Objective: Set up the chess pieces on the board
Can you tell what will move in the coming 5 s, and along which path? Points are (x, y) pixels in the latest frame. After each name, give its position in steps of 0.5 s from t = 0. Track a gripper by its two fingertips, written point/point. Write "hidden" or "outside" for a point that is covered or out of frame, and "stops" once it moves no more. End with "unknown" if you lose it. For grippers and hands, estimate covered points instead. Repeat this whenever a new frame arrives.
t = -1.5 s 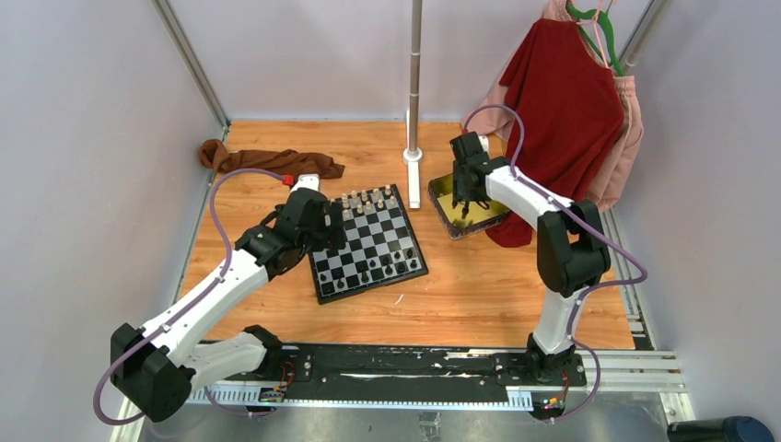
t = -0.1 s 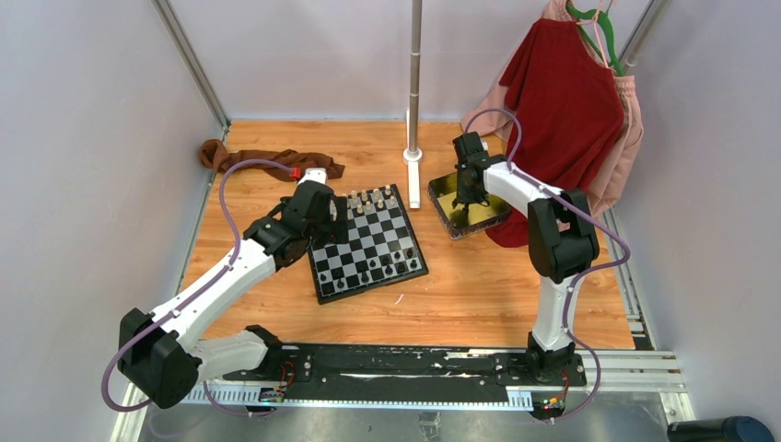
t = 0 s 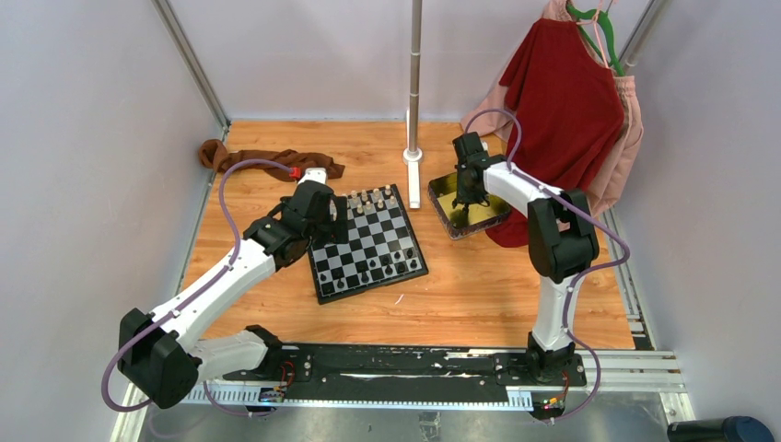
robot's left gripper: (306, 229)/(343, 229) (305, 229)/(342, 228) (299, 230)/(337, 229) (294, 234)/(331, 232) (287, 239)/(325, 237) (281, 245)/(319, 243) (278, 247)/(317, 245) stops
robot's right gripper: (464, 202)/(469, 202) (465, 202)/(468, 202) (468, 196)/(470, 197) (458, 192)/(461, 192) (421, 214)/(424, 213) (388, 233)/(391, 232) (371, 253)/(374, 251) (371, 256)/(374, 255) (371, 262)/(373, 260) (370, 266)/(372, 265) (370, 268)/(373, 267)

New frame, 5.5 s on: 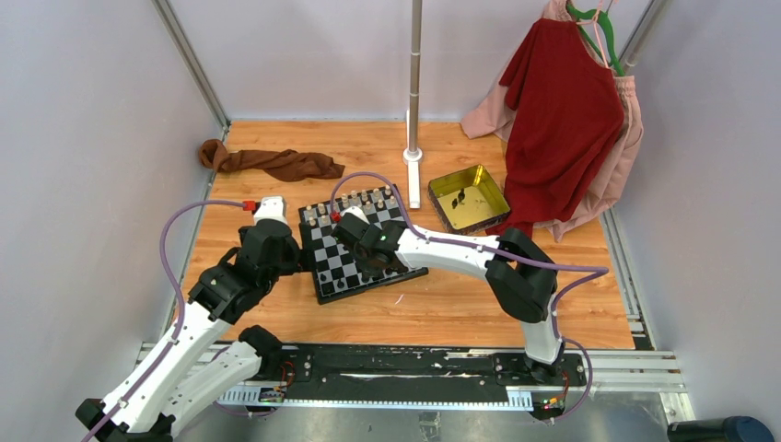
robot's right gripper: (370, 269)/(373, 267) (371, 269)/(373, 268) (370, 269)/(373, 267) (369, 270)/(376, 265) (369, 268)/(377, 262) (378, 214)/(394, 205) (439, 175)/(461, 171) (455, 181)/(473, 179) (456, 187)/(470, 186) stops

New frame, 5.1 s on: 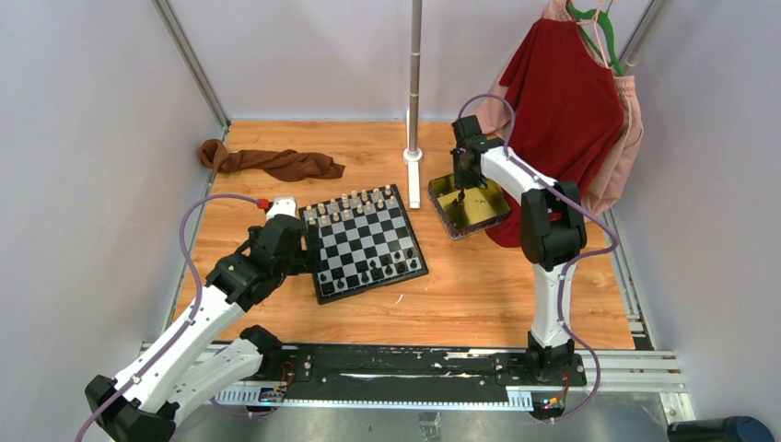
robot's left gripper: (276, 256)/(315, 254) (276, 256)/(315, 255) (275, 256)/(314, 254) (274, 255)/(312, 252) (271, 253)/(309, 249) (268, 252)/(306, 247) (238, 256)/(277, 243) (216, 260)/(256, 243) stops
robot's right gripper: (460, 188)/(466, 188) (462, 191)/(464, 191) (462, 191)/(464, 191) (463, 187)/(466, 187) (435, 193)/(437, 193) (378, 242)/(380, 240) (351, 268)/(353, 267) (344, 277)/(346, 275) stops

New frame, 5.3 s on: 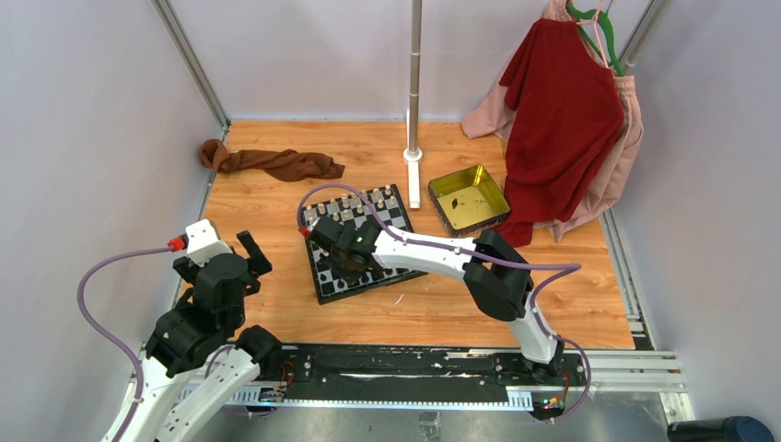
robot's right gripper: (349, 278)/(351, 276) (349, 278)/(351, 276) (352, 283)/(358, 276) (351, 280)/(357, 273) (347, 272)/(352, 265) (354, 266)/(359, 260) (361, 269)/(365, 263) (364, 271)/(368, 266) (365, 274)/(370, 268) stops

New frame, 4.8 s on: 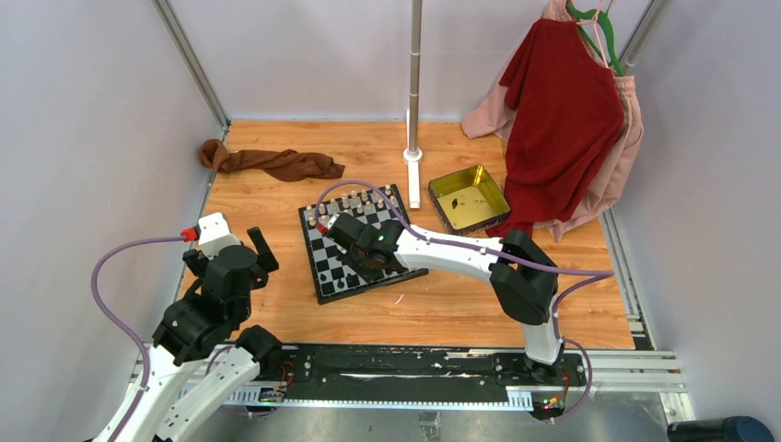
robot's right gripper: (365, 275)/(368, 272) (365, 273)/(366, 273) (365, 273)/(365, 273) (365, 272)/(365, 272) (363, 269)/(363, 269) (363, 271)/(363, 271) (360, 273)/(365, 268) (359, 273)/(365, 267) (350, 267)/(358, 257) (345, 273)/(352, 264) (345, 278)/(350, 271)

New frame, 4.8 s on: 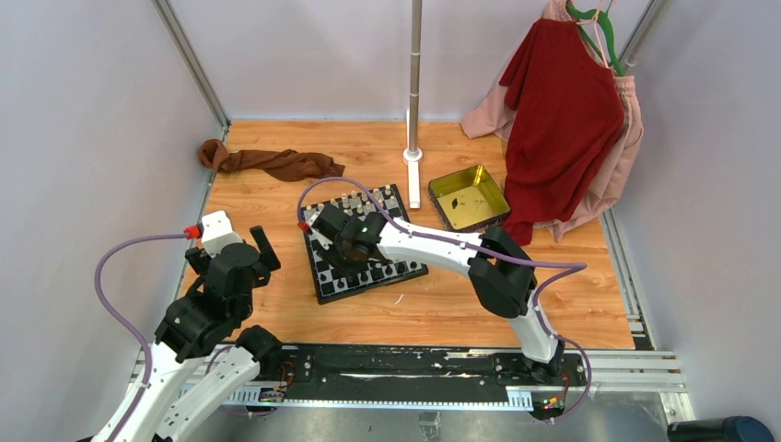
robot's right gripper: (344, 276)/(351, 268) (346, 278)/(350, 272) (347, 278)/(349, 276) (347, 278)/(349, 276) (349, 278)/(350, 276) (350, 280)/(351, 278) (350, 280)/(352, 278) (349, 283)/(354, 277) (347, 279)/(351, 273) (353, 254)/(358, 249) (413, 193)/(426, 187)

